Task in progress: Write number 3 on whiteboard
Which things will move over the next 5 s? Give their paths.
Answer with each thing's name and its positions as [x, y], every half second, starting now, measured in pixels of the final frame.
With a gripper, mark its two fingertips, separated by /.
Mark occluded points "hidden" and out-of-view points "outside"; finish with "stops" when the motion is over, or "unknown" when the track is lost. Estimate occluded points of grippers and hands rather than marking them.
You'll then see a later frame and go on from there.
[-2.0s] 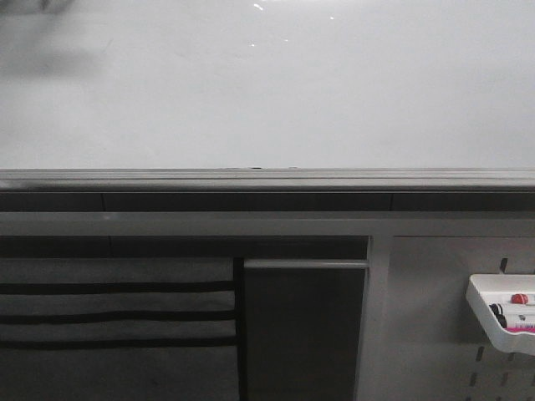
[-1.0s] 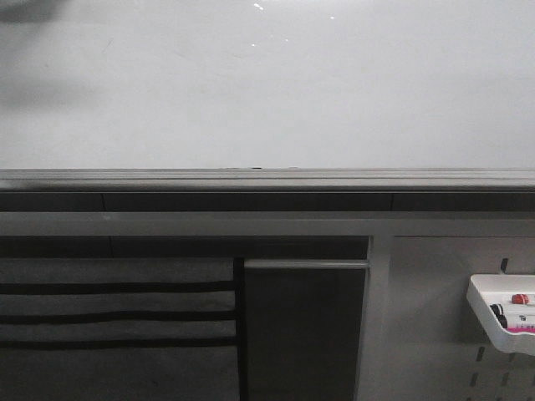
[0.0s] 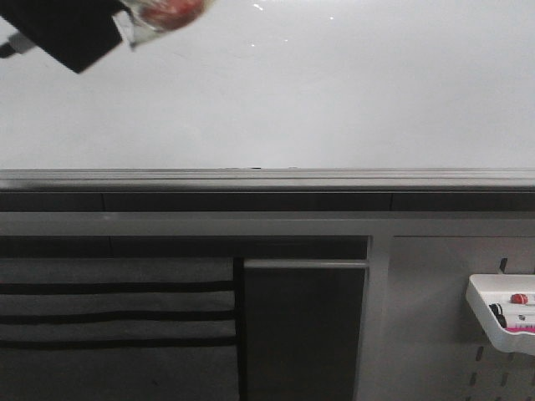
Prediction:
black whiteboard marker with taped red magnet: [138, 4] [187, 15] [229, 20] [235, 14] [234, 15] hidden hidden [527, 37] [446, 22] [340, 19] [300, 46]
left gripper: [99, 55]/[104, 17] [133, 86]/[142, 45] [166, 107]/[177, 63] [175, 98]/[188, 55] [173, 100]/[189, 57] outside outside outside outside outside outside
right gripper: outside outside [304, 28]/[288, 3] [300, 25]/[288, 2] [298, 25]/[286, 2] outside outside outside outside outside [326, 50]/[303, 46]

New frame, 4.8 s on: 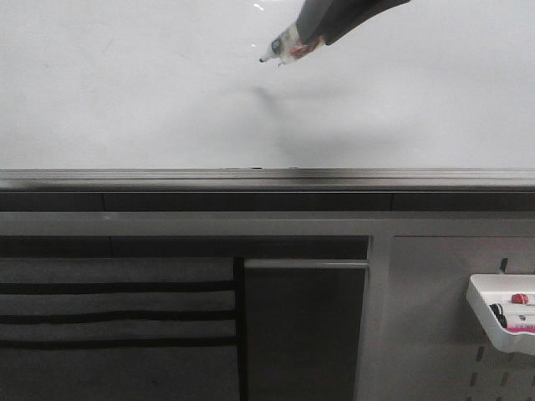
black whiteboard marker with taped red magnet: [301, 37] [304, 59] [302, 85] hidden hidden hidden [410, 10] [309, 10] [298, 14] stops
left gripper: outside outside outside outside outside outside outside [82, 66]/[85, 8] [240, 90]/[237, 30] [268, 81]/[261, 42] [268, 83]/[262, 43]
right gripper: [326, 39]/[303, 35] [333, 61]/[310, 58] [331, 86]/[308, 83] outside outside outside [480, 14]/[469, 0] [380, 24]/[365, 1] [361, 30]/[344, 3] stops

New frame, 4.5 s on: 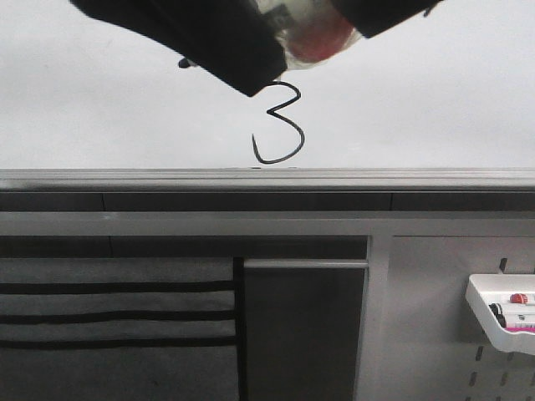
black whiteboard marker with taped red magnet: [299, 13] [299, 15] [299, 16] [254, 16] [127, 14] [75, 31] [82, 44] [75, 39] [70, 39] stops
left gripper: [267, 81]/[261, 42] [268, 83]/[262, 43] [268, 84]/[263, 45] [229, 78]/[222, 42] [121, 57]/[108, 32] [78, 73]/[56, 70] [87, 84]/[65, 85] [87, 73]/[59, 78] [94, 67]/[51, 75] [74, 18]/[16, 20] outside

